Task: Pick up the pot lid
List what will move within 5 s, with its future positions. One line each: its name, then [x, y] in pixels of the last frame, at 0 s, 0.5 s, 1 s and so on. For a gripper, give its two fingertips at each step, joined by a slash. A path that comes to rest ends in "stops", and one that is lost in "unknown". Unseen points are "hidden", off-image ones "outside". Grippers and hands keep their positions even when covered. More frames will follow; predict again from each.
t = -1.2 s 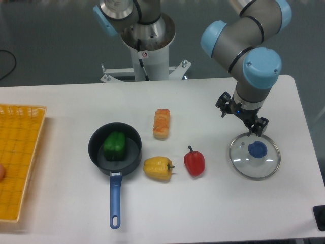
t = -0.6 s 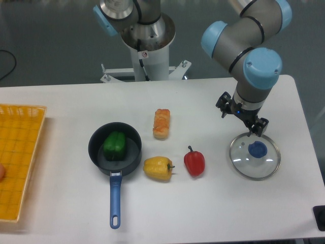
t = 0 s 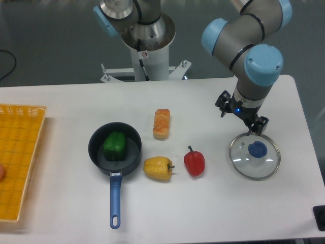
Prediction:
gripper: [248, 133]/[224, 116] [250, 134]/[227, 117] [253, 147]/[234, 128] [262, 147]/[243, 127] [262, 150]/[245, 129] [260, 153]/[246, 131] [263, 158]/[249, 136] [264, 162]/[250, 139] [262, 162]/[249, 141] [260, 160]/[250, 143] [260, 160]/[251, 144]

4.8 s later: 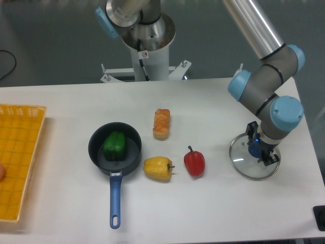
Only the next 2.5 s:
glass pot lid with blue knob: [255, 156] [255, 156] [255, 154] [254, 148] [250, 140] [247, 134]
gripper: [260, 160]/[250, 143] [259, 159]/[251, 145] [259, 158]/[251, 145] [259, 152]/[251, 139] [254, 138]/[246, 125] [249, 138]/[241, 125]

